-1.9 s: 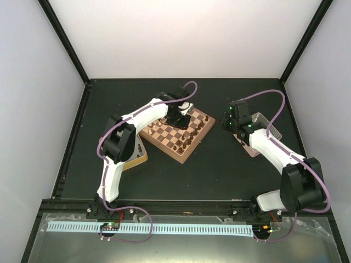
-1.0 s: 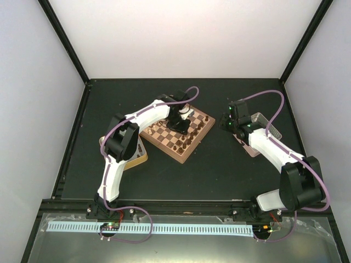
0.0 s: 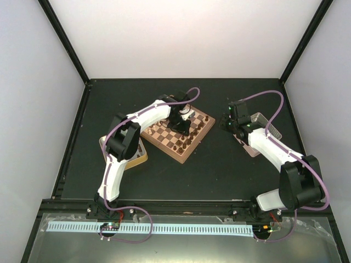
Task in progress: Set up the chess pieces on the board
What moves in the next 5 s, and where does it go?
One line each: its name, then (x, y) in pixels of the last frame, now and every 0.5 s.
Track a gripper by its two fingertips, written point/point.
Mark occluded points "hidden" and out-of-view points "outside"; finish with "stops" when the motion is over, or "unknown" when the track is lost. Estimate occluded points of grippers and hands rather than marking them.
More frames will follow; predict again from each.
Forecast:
left gripper: (188, 133)/(184, 135) (175, 127)/(171, 130) (148, 140)/(144, 142) (141, 147)/(137, 149) (139, 146)/(135, 149) (139, 151)/(135, 154) (141, 151)/(137, 154) (143, 151)/(139, 154) (143, 151)/(139, 154) (143, 150)/(139, 152) (143, 149)/(139, 151)

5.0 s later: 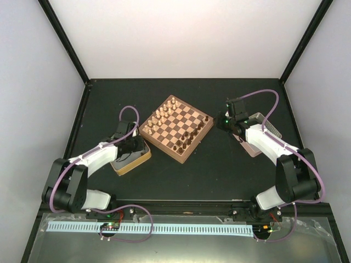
dark chess pawn: hidden hidden hidden hidden hidden hidden hidden (155, 136) (162, 127) (165, 123) (168, 119)
dark chess pawn: hidden hidden hidden hidden hidden hidden hidden (157, 137) (164, 129) (168, 124) (171, 121)
left gripper: (143, 148)/(139, 151) (144, 149)/(141, 151) (144, 148)/(141, 149) (141, 146)/(139, 147) (142, 142)/(139, 144) (144, 142)/(142, 144) (146, 141)/(144, 144) (154, 136)/(153, 138) (163, 126)/(162, 129) (166, 121)/(165, 124) (169, 118)/(168, 121)
right gripper: (218, 114)/(215, 124) (218, 114)/(215, 124) (218, 114)/(215, 124) (218, 114)/(214, 124) (202, 115)/(200, 121) (184, 121)/(181, 127) (166, 127)/(162, 133) (166, 130)/(161, 137) (169, 127)/(163, 137) (171, 124)/(165, 132) (173, 121)/(165, 126)

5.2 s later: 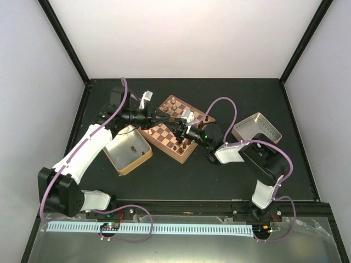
dark chess pawn: (169, 118) (167, 117) (166, 115) hidden hidden hidden hidden (190, 130) stops
dark chess pawn: (172, 119) (177, 117) (199, 110) (219, 107) (222, 111) (221, 110) (221, 110) (212, 110) (193, 112) (181, 115) (179, 116)
left gripper: (170, 116)/(169, 119) (168, 115)/(167, 118) (173, 122)/(172, 125) (185, 132)/(183, 134) (190, 128)/(188, 130) (191, 129)/(188, 131) (191, 130)/(188, 132) (188, 121)/(184, 124) (184, 108)/(177, 115) (185, 108)/(178, 114) (184, 110)/(179, 115)
right gripper: (174, 119)/(166, 123) (178, 116)/(173, 119) (198, 110)/(195, 112) (217, 108)/(213, 110) (220, 112)/(217, 113) (220, 111)/(217, 113) (220, 111)/(217, 113) (210, 112)/(207, 114) (192, 113)/(189, 115) (181, 115)/(179, 117) (180, 116)/(177, 119)

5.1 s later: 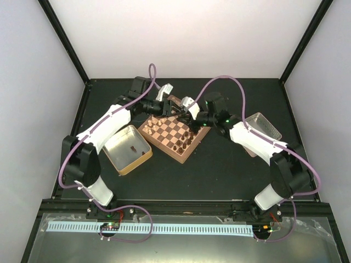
dark chess pawn: (179, 116) hidden hidden hidden (172, 93) (172, 89) (171, 91) (173, 93) (182, 93) hidden hidden
left gripper: (183, 111)/(178, 115) (180, 116)/(178, 118) (180, 116)/(178, 118) (174, 102)/(173, 105) (170, 91)/(169, 93) (170, 87)/(169, 89) (170, 89)/(169, 92) (166, 93)/(164, 97) (145, 102)/(143, 113) (140, 109)/(140, 119) (144, 111)/(142, 122)
right gripper: (179, 116)/(177, 119) (179, 118)/(177, 122) (180, 117)/(177, 122) (183, 102)/(181, 107) (183, 89)/(181, 95) (176, 85)/(172, 92) (173, 88)/(171, 93) (174, 91)/(173, 94) (188, 104)/(186, 106) (193, 120)/(190, 122) (192, 124)/(189, 125)

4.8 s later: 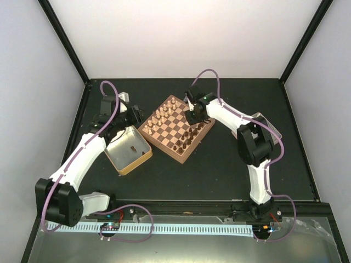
dark chess pawn: (133, 149) (133, 149) (133, 149) (133, 149) hidden hidden (133, 149) (133, 149) (133, 148) (136, 142) (147, 124)
left gripper: (142, 111)/(141, 121) (145, 112)/(143, 123) (145, 112)/(143, 123) (145, 112)/(143, 123) (143, 124)/(139, 132) (138, 143)/(134, 148) (136, 146)/(132, 149) (136, 146)/(132, 148) (135, 146)/(133, 148) (137, 140)/(134, 142) (146, 122)/(145, 125)
right gripper: (192, 123)/(189, 124) (193, 124)/(190, 126) (193, 125)/(190, 127) (194, 125)/(190, 127) (194, 122)/(190, 124) (195, 117)/(190, 119) (195, 115)/(190, 117) (195, 116)/(190, 118) (194, 116)/(190, 118) (185, 114)/(182, 118) (164, 115)/(162, 119)

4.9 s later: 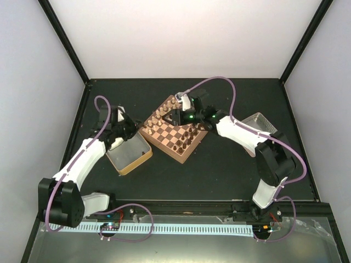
dark chess pawn: (144, 126) (159, 116) (159, 115) (158, 115) hidden hidden hidden hidden (196, 122) stops
left gripper: (143, 124)/(141, 127) (158, 113)/(157, 116) (158, 112)/(157, 116) (158, 111)/(156, 116) (150, 114)/(148, 121) (142, 117)/(140, 126) stops
right gripper: (165, 115)/(163, 119) (161, 115)/(158, 119) (160, 114)/(158, 117) (159, 113)/(157, 115) (179, 113)/(177, 115) (199, 113)/(197, 115) (199, 117)/(196, 119) stops

